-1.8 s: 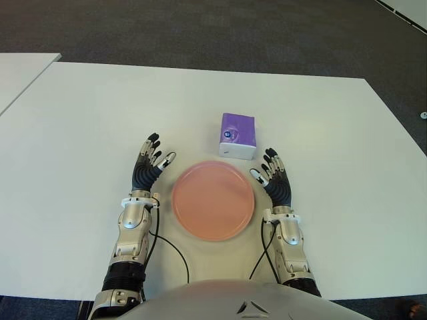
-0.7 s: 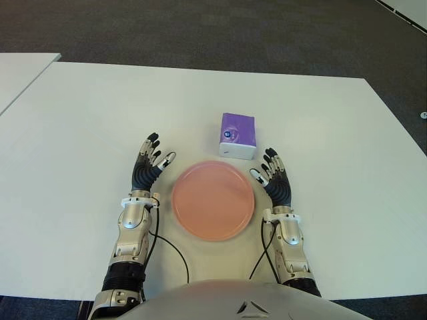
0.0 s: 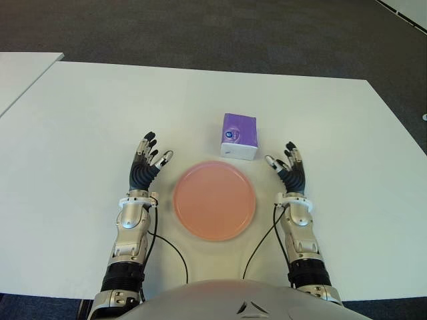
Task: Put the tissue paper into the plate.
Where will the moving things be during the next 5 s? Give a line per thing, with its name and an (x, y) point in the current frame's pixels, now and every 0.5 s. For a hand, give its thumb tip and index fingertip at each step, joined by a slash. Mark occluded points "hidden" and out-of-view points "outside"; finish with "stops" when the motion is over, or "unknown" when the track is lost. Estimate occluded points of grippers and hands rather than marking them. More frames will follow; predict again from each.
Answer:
right robot hand: (266, 157)/(290, 143) (270, 123)/(301, 97) (273, 90)/(313, 51) (243, 89)/(264, 54) (225, 104)/(235, 72) (220, 116)/(227, 89) (222, 120)/(232, 97) (225, 121)/(236, 101) (232, 117)/(241, 98) (233, 111)/(242, 91) (228, 127)/(235, 103)

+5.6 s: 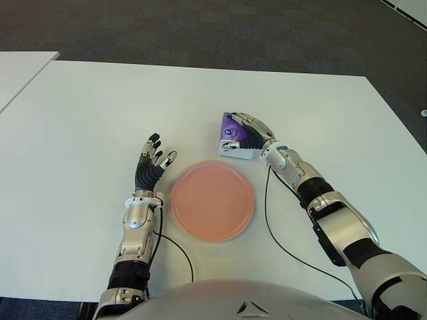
right robot hand: (223, 146)/(228, 116) (223, 146)/(229, 116) (224, 145)/(229, 116) (224, 147)/(230, 117) (224, 152)/(228, 120) (224, 155)/(227, 123) (224, 159)/(225, 125) (224, 160)/(225, 126) (223, 160)/(225, 126) (223, 159)/(226, 127) (224, 158)/(228, 128)

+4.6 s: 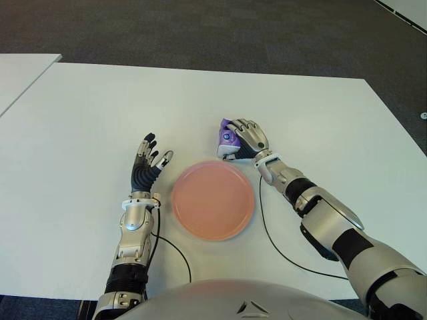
purple tissue pack: (236, 140) (238, 141) (239, 141) (240, 142) (240, 142) (242, 131) (240, 102) (236, 73) (218, 107) (204, 155) (206, 166)
right robot hand: (223, 159)/(226, 127) (224, 158)/(229, 129) (225, 158)/(230, 129) (226, 157)/(232, 129) (226, 157)/(233, 129) (228, 143)/(237, 116) (223, 117)/(238, 84) (216, 97)/(236, 52) (201, 134)/(213, 85) (194, 179)/(193, 134) (197, 190)/(191, 147)

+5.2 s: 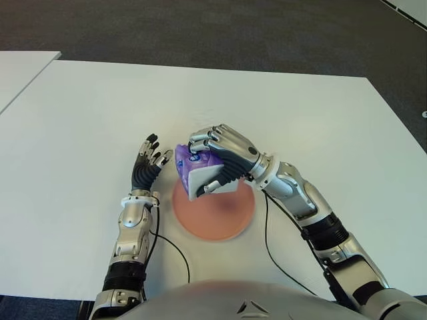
purple tissue pack: (207, 170) (209, 177) (210, 180) (209, 187) (211, 191) (211, 195) stops
right robot hand: (197, 194)/(191, 152) (202, 199)/(193, 161) (203, 203)/(193, 164) (203, 211)/(191, 172) (205, 214)/(193, 178) (214, 224)/(193, 189) (208, 228)/(184, 187) (210, 224)/(179, 182) (218, 184)/(191, 129) (239, 147)/(230, 88) (263, 113)/(276, 53)

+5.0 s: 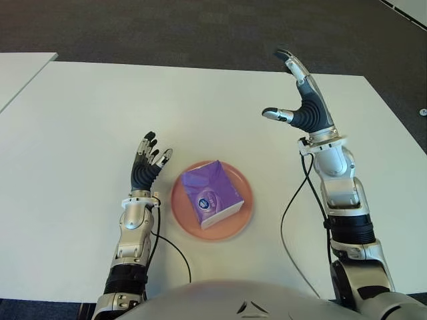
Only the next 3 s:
right robot hand: (263, 113)/(276, 53) (266, 117)/(296, 74) (261, 136)/(289, 106) (259, 146)/(282, 123) (252, 153)/(272, 131) (248, 156)/(264, 134) (245, 158)/(260, 137)

